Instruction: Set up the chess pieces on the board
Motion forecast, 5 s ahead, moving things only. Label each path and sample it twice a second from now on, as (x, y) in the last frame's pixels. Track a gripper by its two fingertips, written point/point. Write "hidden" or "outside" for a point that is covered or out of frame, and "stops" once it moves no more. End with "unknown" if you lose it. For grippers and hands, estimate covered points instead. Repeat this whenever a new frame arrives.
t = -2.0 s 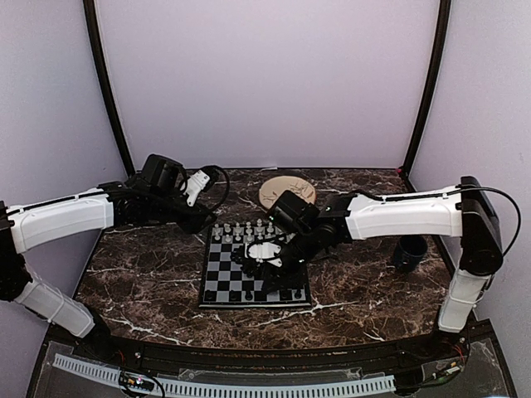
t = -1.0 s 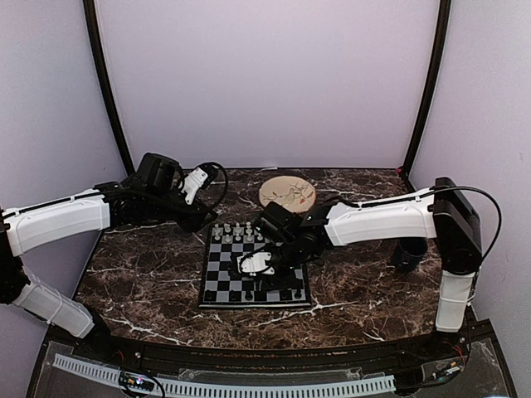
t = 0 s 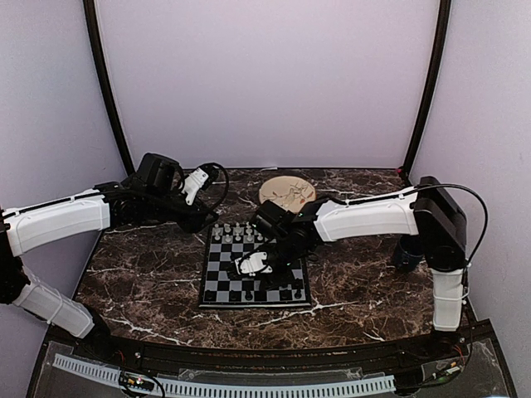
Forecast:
black chess bishop: hidden hidden hidden hidden (273, 240) (270, 238) (265, 237) (265, 236) (265, 236) (265, 236) (265, 251)
robot's left gripper: (206, 207)/(218, 217) (207, 208)/(218, 218) (208, 209)/(219, 219) (208, 209)/(219, 219) (213, 208)/(224, 218) (237, 217)/(244, 218) (255, 234)/(260, 234) (260, 235)/(263, 235) (263, 236)/(266, 236) (264, 238)/(266, 238) (261, 225)/(263, 226)
robot's right gripper: (263, 290)/(259, 277) (271, 291)/(267, 279) (274, 292)/(271, 284) (272, 291)/(271, 285) (273, 260)/(274, 255) (269, 239)/(270, 235) (268, 238)/(269, 234) (269, 237)/(269, 234) (270, 239)/(270, 235) (270, 240)/(270, 235) (309, 217)/(310, 209)

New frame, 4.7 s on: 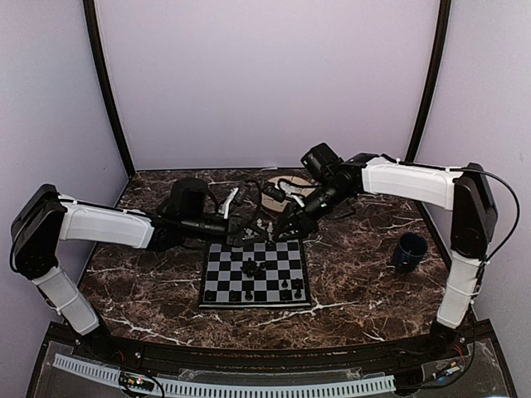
black chess bishop: (265, 236) (265, 258) (267, 279) (271, 291) (273, 294) stops
robot's left gripper: (265, 235)/(267, 236) (259, 236)/(261, 238) (268, 277)/(270, 281) (272, 287)/(274, 291) (275, 288)/(277, 291) (271, 288)/(275, 295) (274, 287)/(277, 293) (274, 288)/(275, 292) (273, 291)/(275, 294) (268, 286)/(273, 298) (245, 232)/(254, 243)
robot's right gripper: (275, 239)/(276, 232) (322, 225)/(324, 218) (334, 233)/(338, 225) stops

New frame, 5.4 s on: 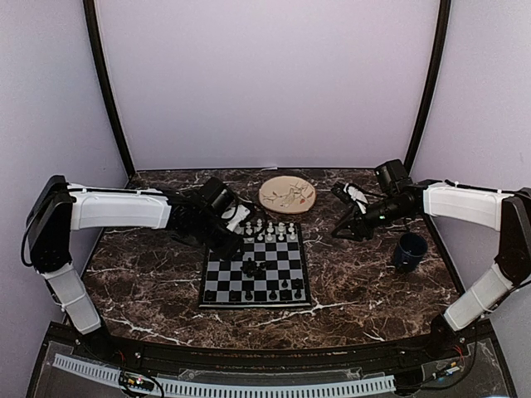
black chess pawn: (232, 256) (232, 256) (232, 256) (232, 256) (230, 256) (211, 260) (203, 274) (204, 282) (208, 285) stops
robot's left gripper: (231, 245)/(242, 254) (232, 249)/(240, 254) (235, 242)/(242, 247) (231, 252)/(238, 257) (234, 253)/(237, 255) (220, 255)/(222, 257) (211, 274)/(213, 276) (211, 281)/(213, 282) (208, 283)/(213, 287) (219, 258)/(228, 265) (245, 257)/(253, 263)

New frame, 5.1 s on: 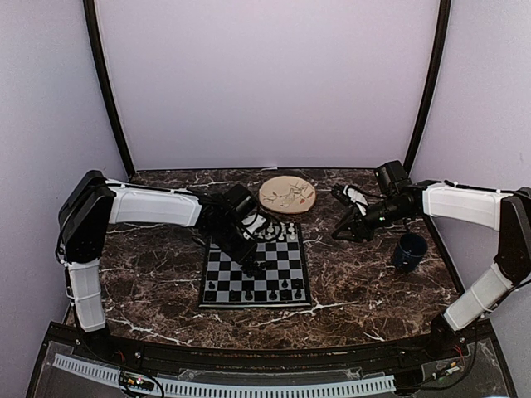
black chess pawn: (250, 262) (249, 261) (231, 256) (220, 278) (221, 284) stops
robot's left gripper: (247, 256)/(253, 261) (249, 257)/(252, 258) (234, 252)/(236, 254) (222, 277)/(223, 279) (222, 282)/(224, 284) (222, 282)/(224, 284) (223, 281)/(226, 285) (223, 276)/(229, 283) (241, 252)/(247, 258) (245, 262)/(250, 268) (248, 267)/(252, 272)

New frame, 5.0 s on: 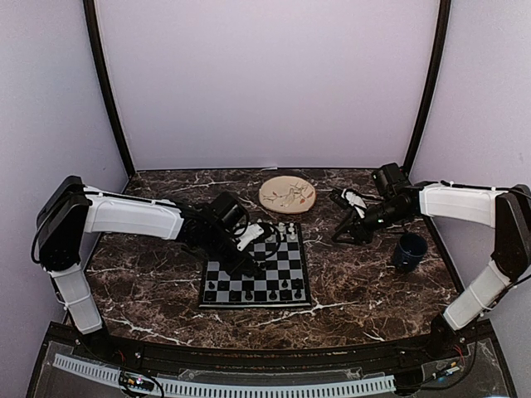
black chess pawn: (250, 273) (250, 273) (250, 273) (230, 273) (232, 284) stops
robot's left gripper: (249, 267)/(252, 272) (249, 271)/(252, 275) (249, 273)/(250, 275) (238, 273)/(240, 275) (231, 283)/(233, 285) (234, 283)/(235, 286) (234, 284)/(237, 287) (235, 282)/(238, 287) (240, 254)/(250, 261) (235, 261)/(247, 264) (235, 262)/(246, 266)

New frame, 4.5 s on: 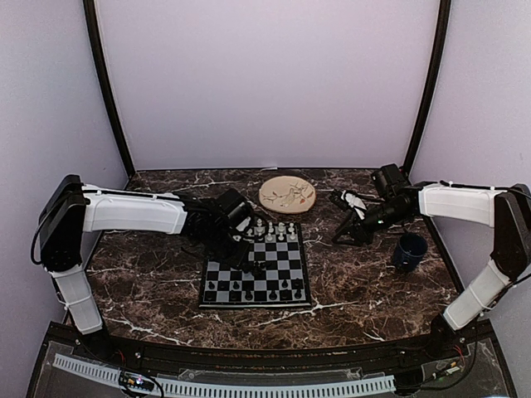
black chess piece: (246, 269) (246, 269) (246, 269) (242, 270) (234, 273) (231, 273) (236, 262) (253, 237) (269, 221) stops
robot's left gripper: (235, 260)/(246, 264) (235, 263)/(247, 266) (237, 265)/(248, 268) (234, 268)/(245, 271) (226, 271)/(235, 275) (227, 272)/(233, 274) (232, 262)/(236, 265) (258, 234)/(261, 237) (267, 220)/(270, 223) stops
robot's right gripper: (334, 241)/(337, 233) (335, 240)/(338, 232) (335, 240)/(338, 232) (335, 241)/(338, 233) (335, 241)/(338, 233) (335, 241)/(338, 233) (329, 206)/(332, 199) (304, 183)/(306, 179) (281, 204)/(282, 205) (271, 213)/(272, 213) (268, 218)/(269, 218)

